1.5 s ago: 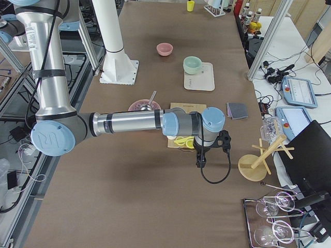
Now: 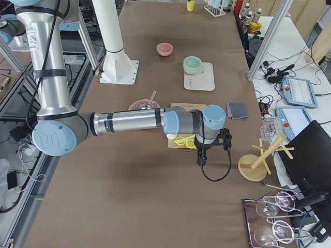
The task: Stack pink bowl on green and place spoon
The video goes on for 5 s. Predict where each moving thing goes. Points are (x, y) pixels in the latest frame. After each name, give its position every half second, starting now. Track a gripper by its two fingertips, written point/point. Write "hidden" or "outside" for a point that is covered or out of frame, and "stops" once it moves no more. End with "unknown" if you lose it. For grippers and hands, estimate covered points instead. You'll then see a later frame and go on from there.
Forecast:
small pink bowl: (164, 49) (164, 49) (164, 49) (164, 49) (164, 49) (164, 49) (164, 49) (167, 48) (173, 42) (179, 36) (181, 35)
robot's left gripper: outside/(186, 1) outside/(188, 1) outside/(194, 3) (184, 19)/(186, 23) (170, 39)/(172, 43) (166, 40)/(167, 44) (162, 44)/(162, 48) (161, 45)/(161, 45) (168, 33)/(168, 33) (175, 32)/(175, 32) (176, 33)/(176, 33)
robot's right gripper: (198, 144)/(199, 162) (198, 144)/(199, 162) (197, 144)/(198, 162) (197, 143)/(198, 161) (200, 134)/(202, 150) (205, 109)/(205, 124) (203, 98)/(203, 111) (202, 95)/(203, 107) (201, 93)/(201, 105) (196, 102)/(196, 113) (192, 108)/(192, 118)

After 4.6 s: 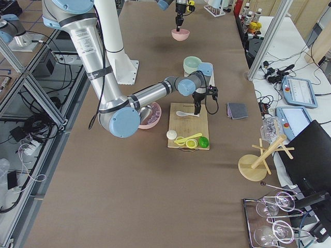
small pink bowl: (180, 35) (181, 35) (181, 35) (182, 35) (184, 37) (186, 41) (189, 49) (191, 57) (191, 58) stops
white spoon: (187, 114) (187, 114) (187, 115) (187, 115) (193, 107) (196, 102) (198, 100) (200, 98) (200, 96) (201, 94) (204, 75)
robot's left gripper: (175, 32)/(175, 32) (176, 33)/(176, 33) (176, 33)/(177, 33) (176, 33)/(177, 33) (177, 33)/(177, 33) (185, 39)/(185, 39) (187, 48)/(188, 48) (187, 54)/(187, 54) (186, 55)/(186, 56) (187, 54)/(189, 56) (197, 38)/(201, 40)
robot's right gripper: (195, 104)/(195, 114) (191, 109)/(192, 119) (190, 113)/(190, 120) (190, 115)/(190, 117) (195, 108)/(195, 110) (201, 100)/(202, 102) (203, 98)/(203, 100) (203, 97)/(203, 99) (203, 97)/(203, 99) (204, 95)/(204, 97) (209, 75)/(209, 77)

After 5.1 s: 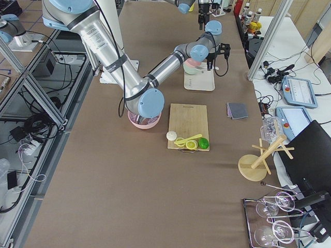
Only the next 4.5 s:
white spoon: (205, 68) (204, 56) (199, 54) (197, 58) (197, 63) stops
robot's left gripper: (199, 31)/(203, 32) (198, 16)/(201, 17) (197, 13)/(199, 14) (197, 13)/(199, 14) (201, 6)/(203, 8) outside outside outside outside outside
robot's right gripper: (209, 69)/(209, 71) (208, 56)/(208, 58) (203, 53)/(203, 55) (199, 55)/(198, 61) (200, 58)/(199, 68) (204, 81)/(206, 91) (199, 122)/(202, 137) (190, 139)/(191, 156) stops

